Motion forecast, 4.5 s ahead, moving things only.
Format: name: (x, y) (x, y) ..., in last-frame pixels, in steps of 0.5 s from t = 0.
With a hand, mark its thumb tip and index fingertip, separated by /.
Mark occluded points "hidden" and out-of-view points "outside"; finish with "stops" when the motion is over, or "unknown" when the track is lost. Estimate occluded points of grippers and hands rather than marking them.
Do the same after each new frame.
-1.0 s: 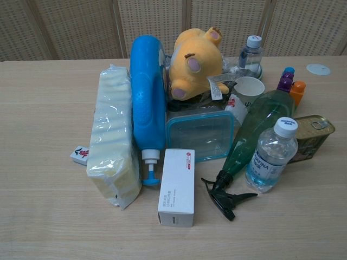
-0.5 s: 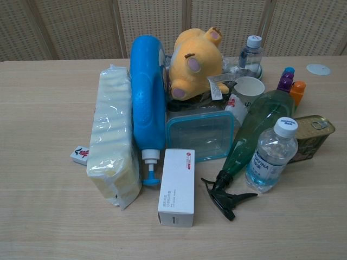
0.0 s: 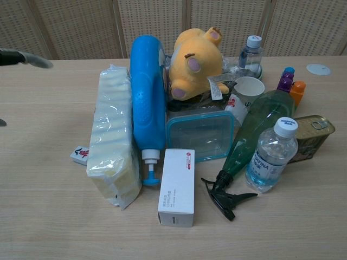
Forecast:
mahjong tile: (81, 155) (81, 155) (81, 155) (81, 155) (81, 155) (83, 155) (83, 154) (81, 146) (74, 120) (57, 61)
left robot hand: (5, 124)/(52, 66) (44, 149)/(84, 107) (55, 164)/(87, 129) (73, 167)/(96, 136) (79, 168)/(96, 143) (84, 167)/(92, 148) (84, 165)/(90, 146) (79, 156)/(85, 138) (71, 130)/(76, 111) (55, 73)/(60, 49)

